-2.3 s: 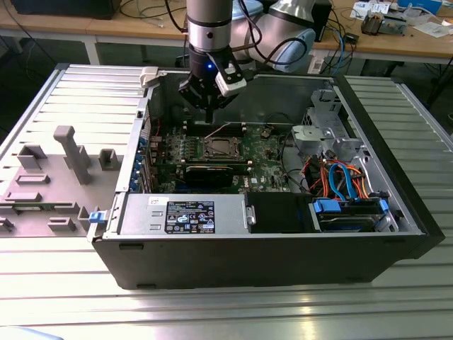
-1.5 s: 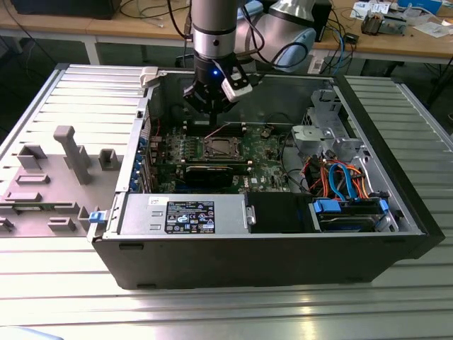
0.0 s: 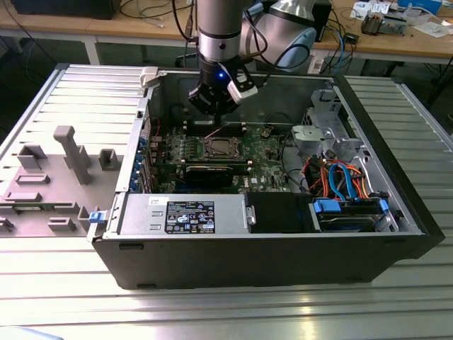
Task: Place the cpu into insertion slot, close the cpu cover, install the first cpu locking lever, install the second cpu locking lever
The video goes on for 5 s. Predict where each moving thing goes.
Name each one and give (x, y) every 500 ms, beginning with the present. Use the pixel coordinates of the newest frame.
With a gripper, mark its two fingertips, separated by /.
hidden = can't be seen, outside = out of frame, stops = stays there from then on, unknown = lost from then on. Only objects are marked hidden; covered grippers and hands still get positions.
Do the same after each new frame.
gripper: (217, 126)/(216, 126) (218, 126)/(218, 126) (219, 125)/(219, 126) (221, 126)/(220, 126) (222, 127)/(222, 127) (224, 129)/(224, 129) (226, 130)/(225, 130) (227, 132)/(226, 132) stops

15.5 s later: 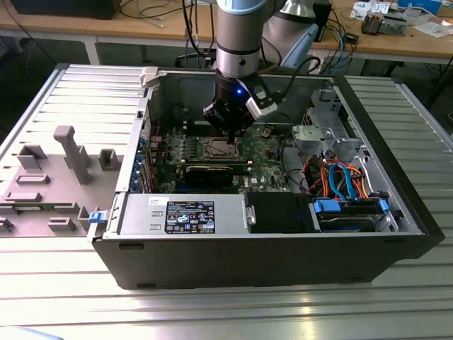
gripper: (230, 142)/(230, 142) (231, 139)/(231, 139) (231, 140)/(231, 140) (231, 142)/(230, 142) (228, 141)/(228, 141) (228, 143)/(228, 143) (228, 146)/(228, 146) (228, 147)/(228, 147) (227, 148)/(227, 148) (224, 149)/(223, 149) (219, 150)/(219, 150)

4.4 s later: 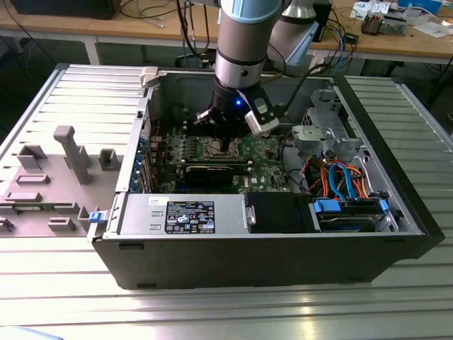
gripper: (225, 149)/(224, 149) (220, 150)/(220, 150) (217, 151)/(217, 151) (214, 153)/(214, 153) (212, 155)/(212, 155) (209, 156)/(209, 156) (206, 158)/(206, 158) stops

